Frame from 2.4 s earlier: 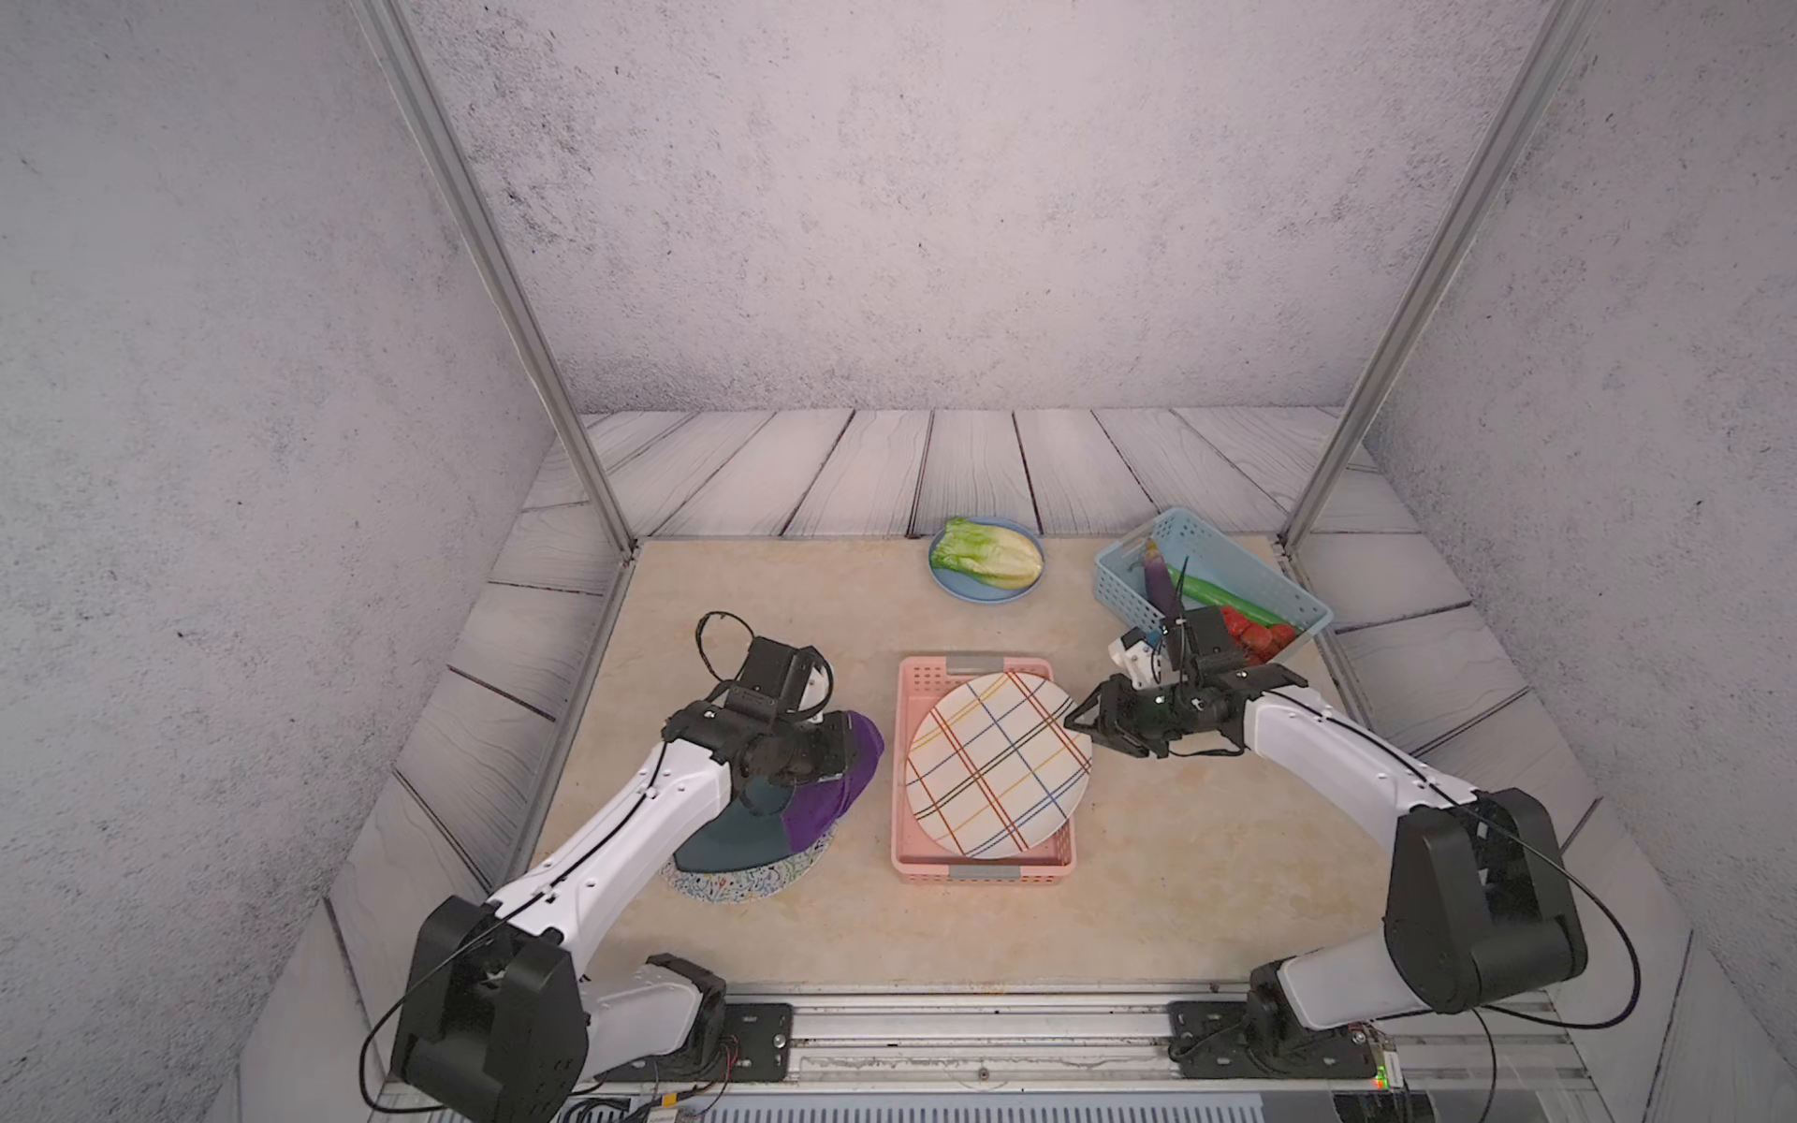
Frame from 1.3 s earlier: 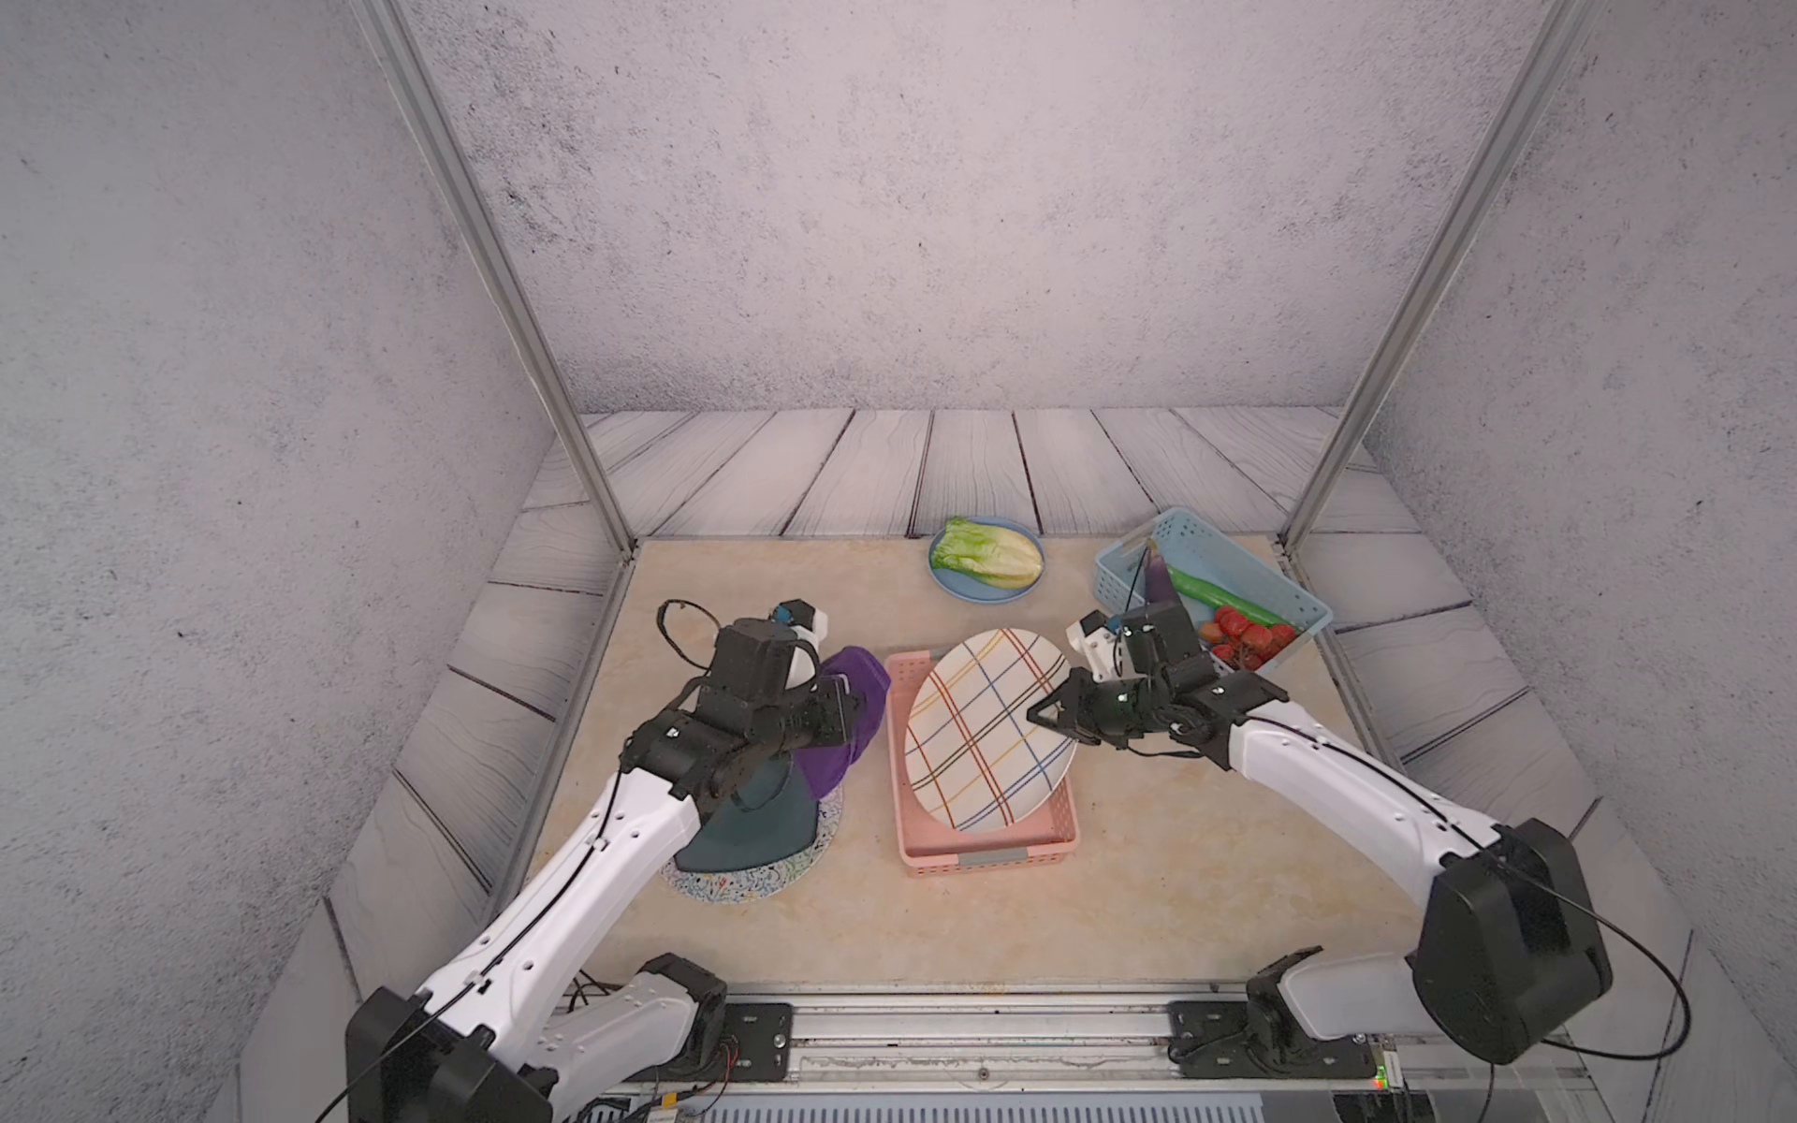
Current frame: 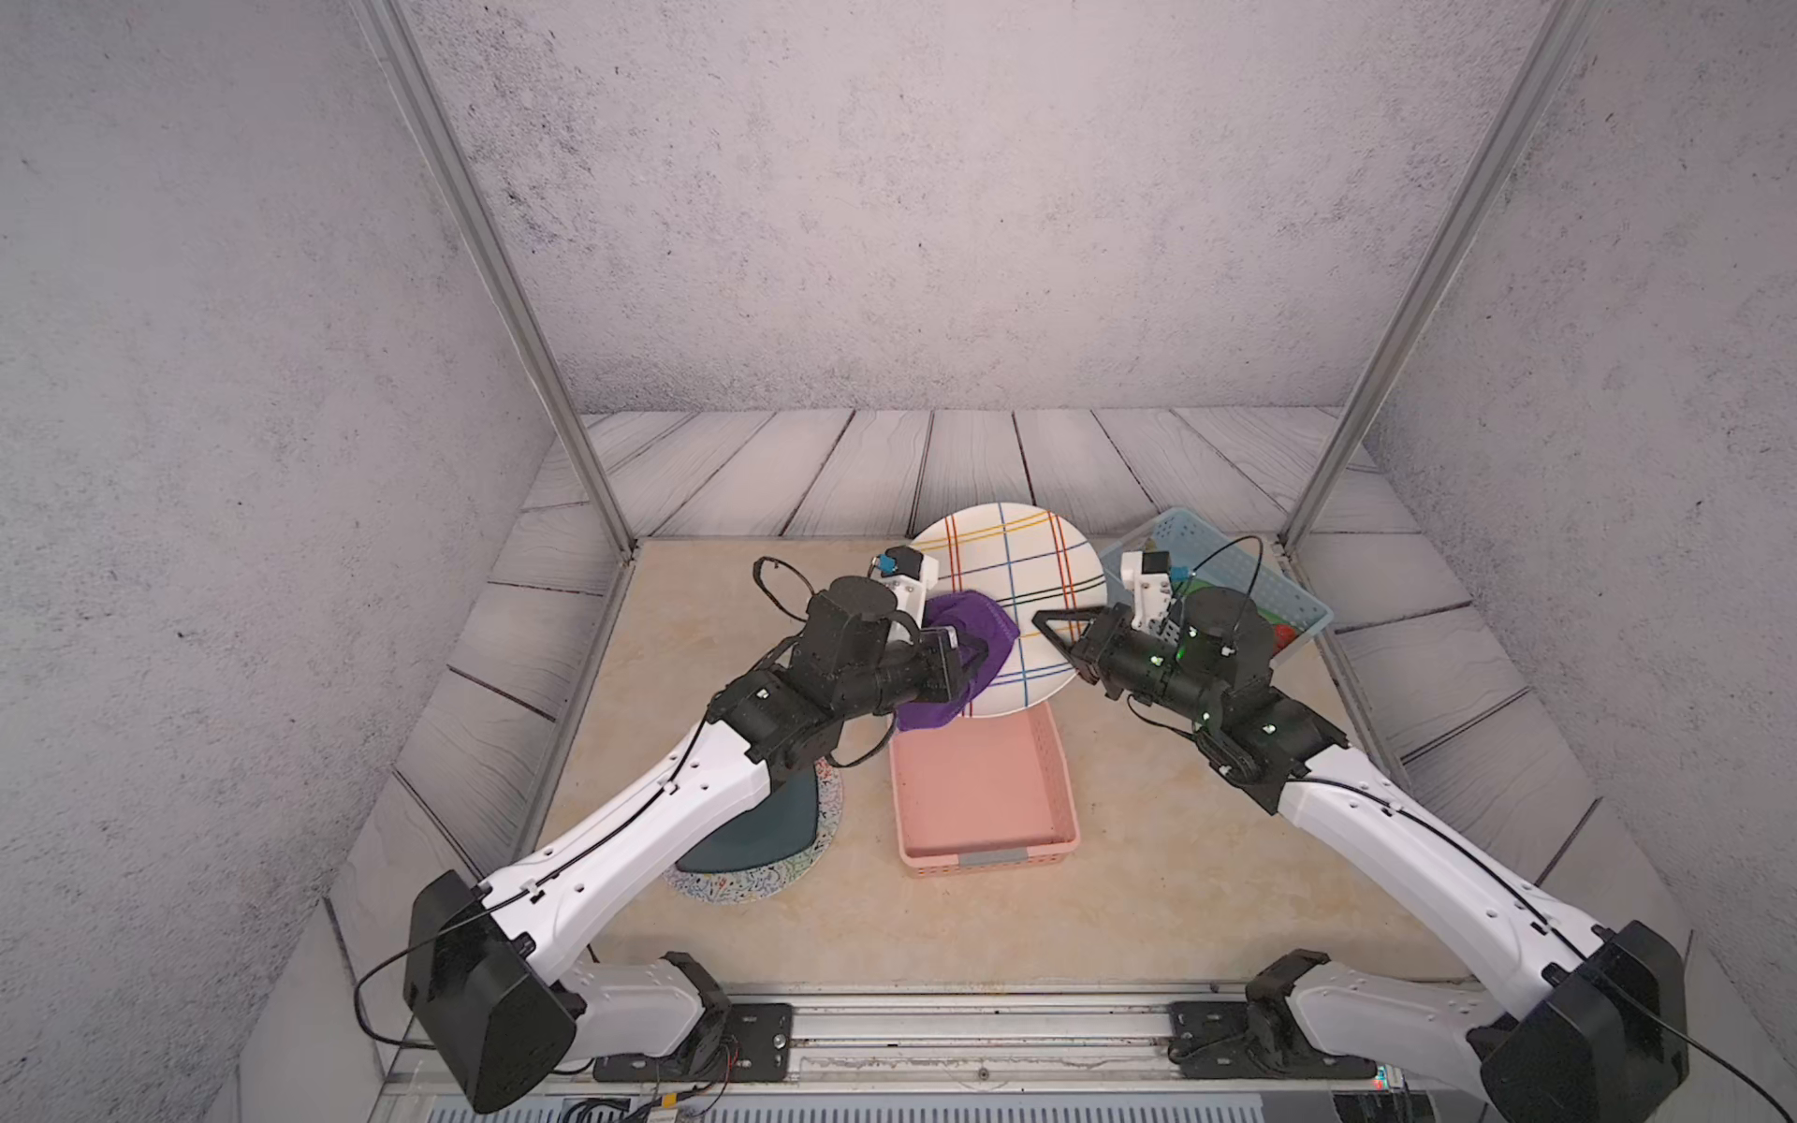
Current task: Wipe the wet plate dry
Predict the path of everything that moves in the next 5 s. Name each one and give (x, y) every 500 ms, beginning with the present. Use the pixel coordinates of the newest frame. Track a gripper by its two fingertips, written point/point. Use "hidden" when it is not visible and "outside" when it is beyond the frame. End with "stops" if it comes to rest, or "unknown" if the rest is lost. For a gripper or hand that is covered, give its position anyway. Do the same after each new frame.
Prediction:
white plaid plate: (1002, 609) (963, 629) (945, 651) (975, 636) (1020, 585) (1043, 515) (1042, 446) (1008, 437) (1061, 382) (987, 512) (944, 586)
purple cloth: (952, 654) (974, 601) (934, 587) (927, 615) (990, 624) (966, 560) (945, 519) hidden (1008, 606) (920, 591) (891, 581)
robot's left gripper: (981, 653)/(985, 653) (1003, 602)/(1007, 603) (944, 561)/(948, 560) (886, 599)/(890, 599) (1014, 633)/(1018, 634) (893, 538)/(895, 536) (926, 436)/(924, 433) (948, 430)/(944, 427) (1000, 567)/(999, 564) (914, 564)/(918, 564) (970, 622)/(974, 624)
robot's right gripper: (1032, 617)/(1033, 619) (997, 632)/(998, 634) (980, 651)/(982, 653) (1010, 643)/(1011, 645) (1063, 583)/(1064, 585) (1104, 542)/(1104, 544) (1070, 526)/(1068, 527) (1110, 462)/(1107, 462) (1115, 431)/(1113, 432) (1048, 529)/(1049, 530) (1004, 590)/(1006, 591)

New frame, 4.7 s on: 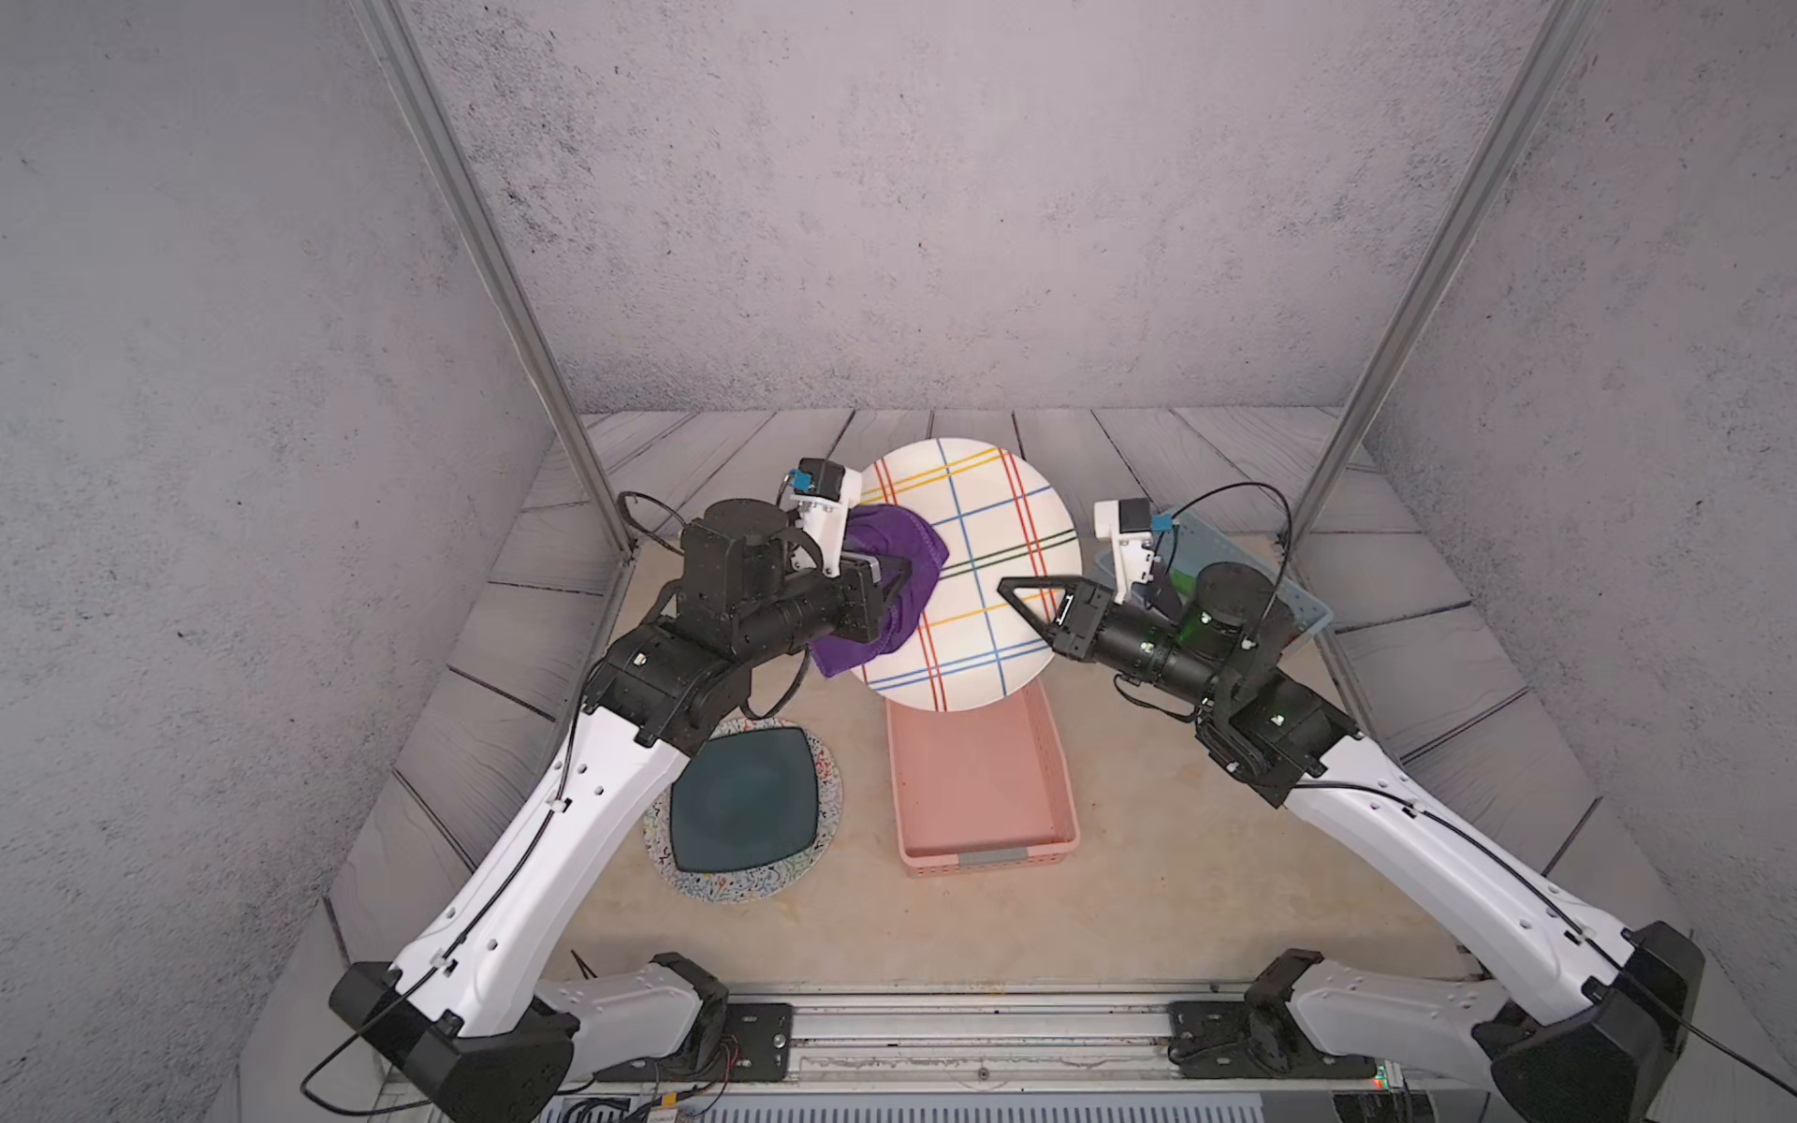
white plaid plate: (952, 573) (937, 597) (951, 601) (994, 550) (955, 527) (955, 440) (980, 420) (1005, 417) (988, 487) (951, 556) (931, 593)
purple cloth: (879, 584) (901, 579) (883, 584) (840, 532) (863, 475) (955, 525) hidden (919, 576) (900, 593) (927, 583) (921, 576)
robot's left gripper: (908, 570)/(912, 570) (907, 561)/(911, 562) (987, 594)/(991, 595) (858, 532)/(859, 530) (852, 445)/(848, 443) (953, 480)/(949, 477) (988, 482)/(984, 479) (917, 547)/(917, 545) (850, 567)/(853, 566) (843, 515)/(848, 515) (954, 633)/(958, 634)
robot's right gripper: (1001, 585)/(1002, 585) (985, 606)/(987, 606) (964, 643)/(966, 643) (1058, 560)/(1058, 562) (1011, 559)/(1009, 560) (1034, 470)/(1031, 471) (1019, 447)/(1016, 449) (1063, 461)/(1062, 463) (1044, 505)/(1044, 507) (949, 593)/(950, 594) (1003, 580)/(1003, 582)

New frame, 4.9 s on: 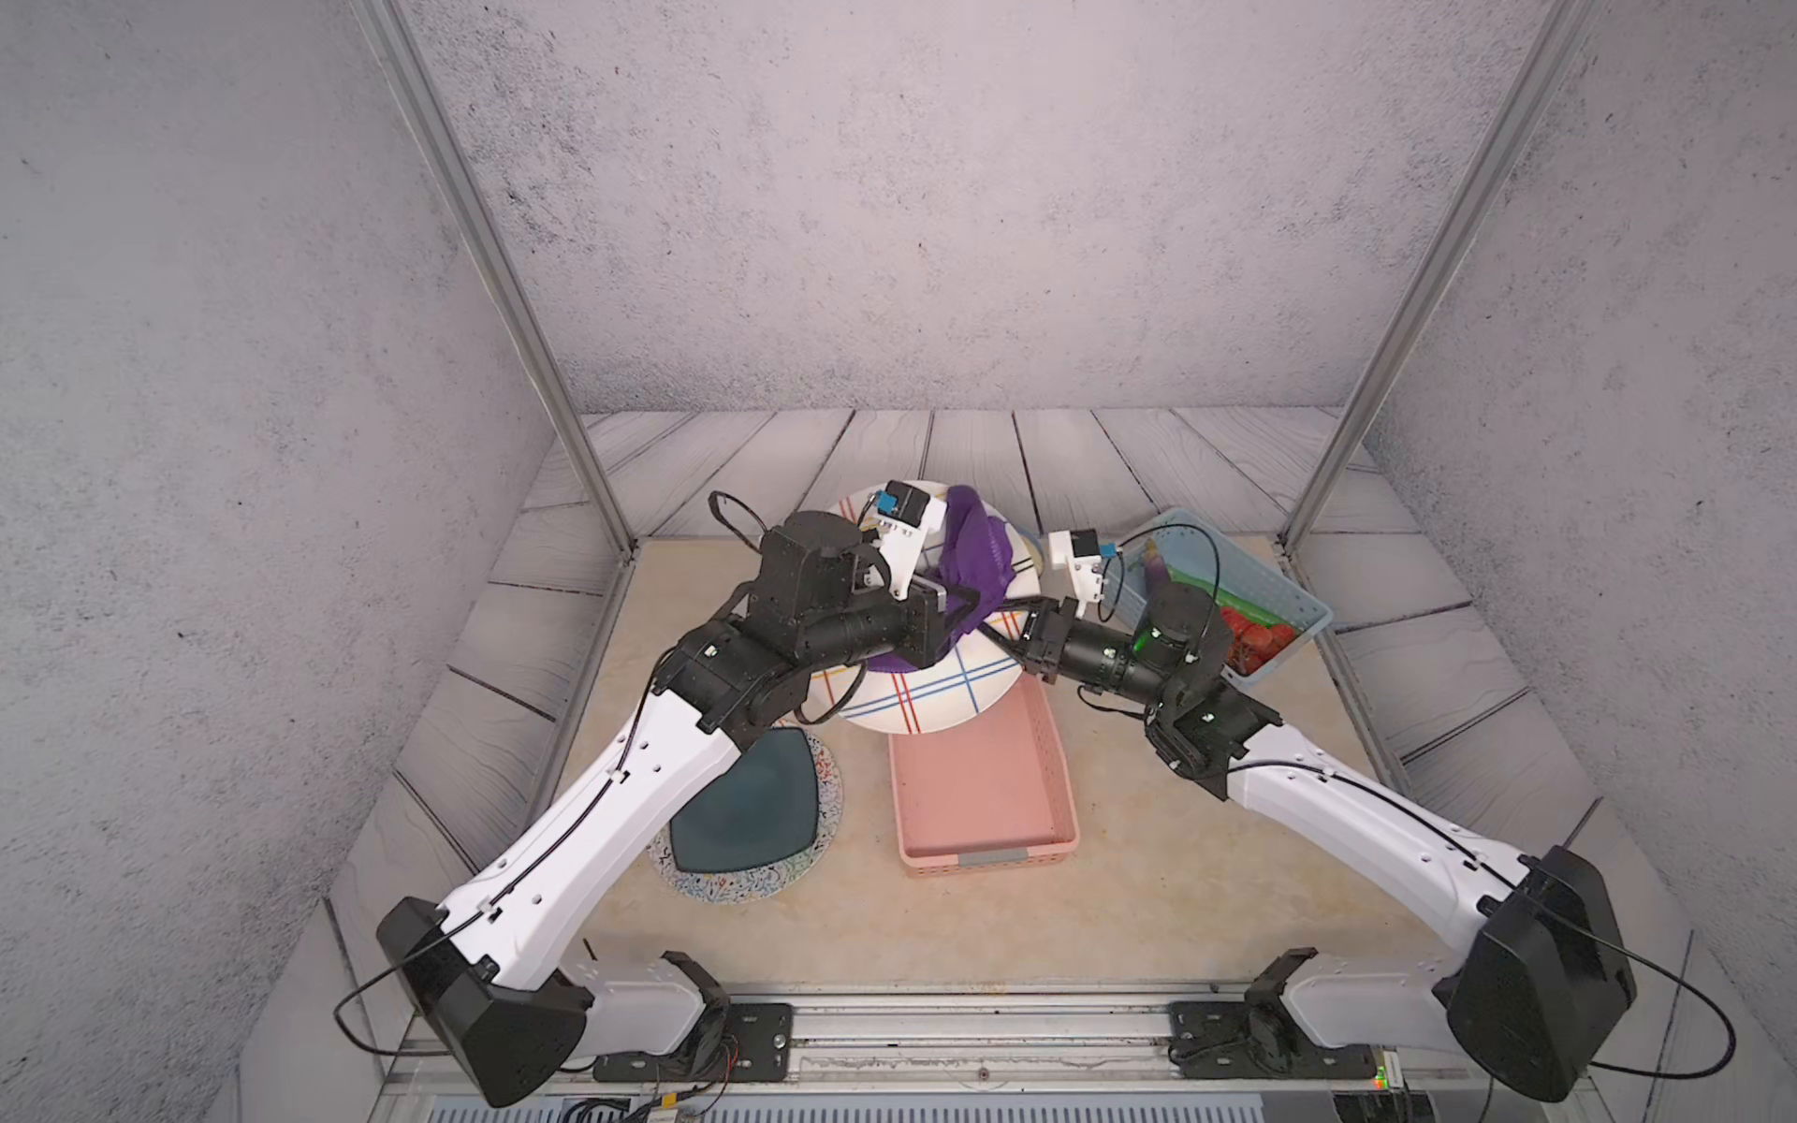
white plaid plate: (924, 606) (952, 556) (988, 514) (1004, 484) (983, 513) (936, 582) (861, 675) (748, 767) (730, 789) stops
purple cloth: (946, 576) (851, 578) (848, 511) (858, 509) (834, 523) (787, 547) (757, 583) (755, 614) stops
robot's left gripper: (971, 598)/(975, 600) (874, 582)/(877, 582) (860, 490)/(858, 487) (810, 485)/(807, 481) (948, 479)/(945, 475) (855, 530)/(855, 528) (785, 561)/(789, 561) (774, 595)/(778, 594) (778, 601)/(782, 601) stops
robot's right gripper: (970, 605)/(971, 606) (999, 572)/(999, 573) (1036, 544)/(1035, 546) (1086, 515)/(1082, 516) (1026, 509)/(1023, 510) (1079, 508)/(1077, 510) (905, 672)/(908, 673) (772, 738)/(775, 738) (761, 763)/(765, 764) (779, 787)/(800, 787) (794, 789)/(828, 787)

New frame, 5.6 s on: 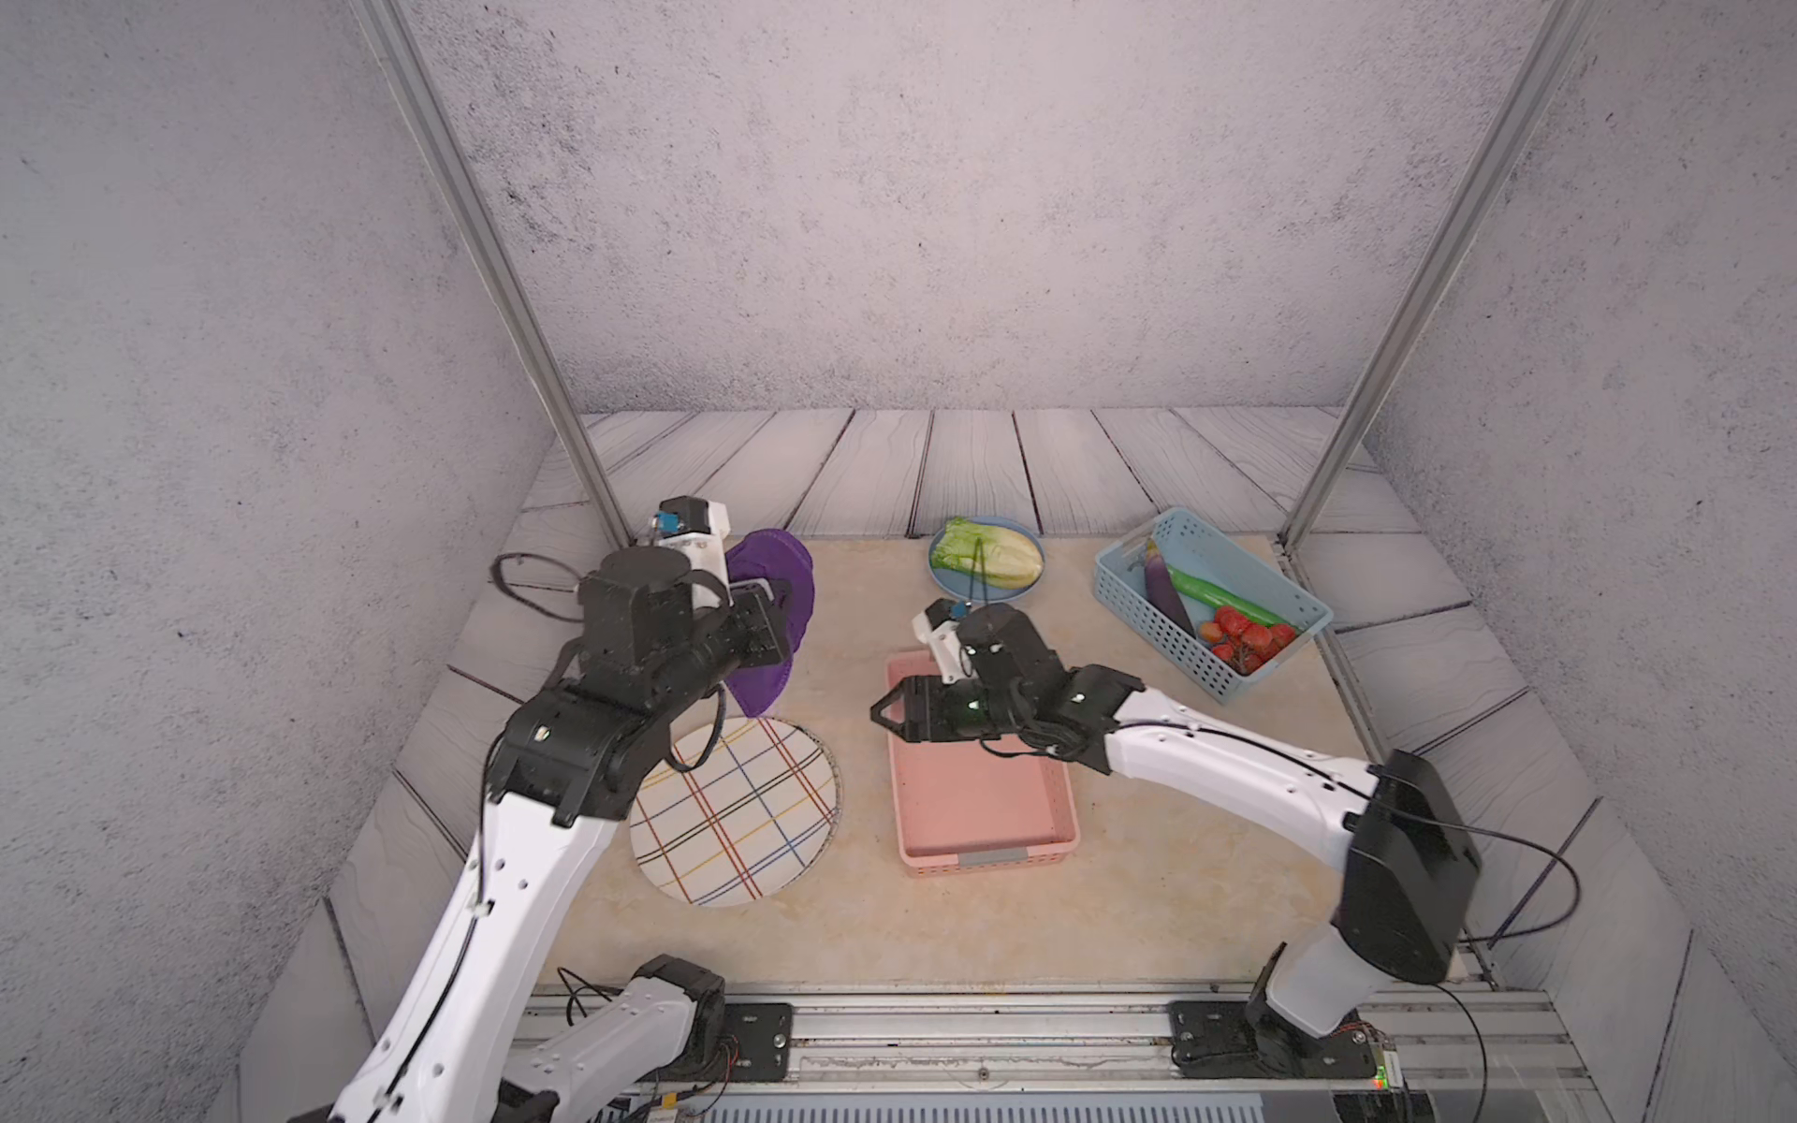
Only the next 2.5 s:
purple cloth: (764, 612) (789, 639) (814, 665) stops
robot's left gripper: (784, 590)/(789, 589) (792, 631)/(845, 622) (741, 596)/(816, 583) (670, 715)/(743, 699) (666, 714)/(741, 701) (672, 695)/(740, 686)
robot's right gripper: (873, 714)/(905, 714) (1067, 660)/(1116, 669) (1151, 642)/(1219, 666) (1221, 698)/(1295, 724) (1195, 692)/(1266, 706) (1194, 677)/(1266, 690)

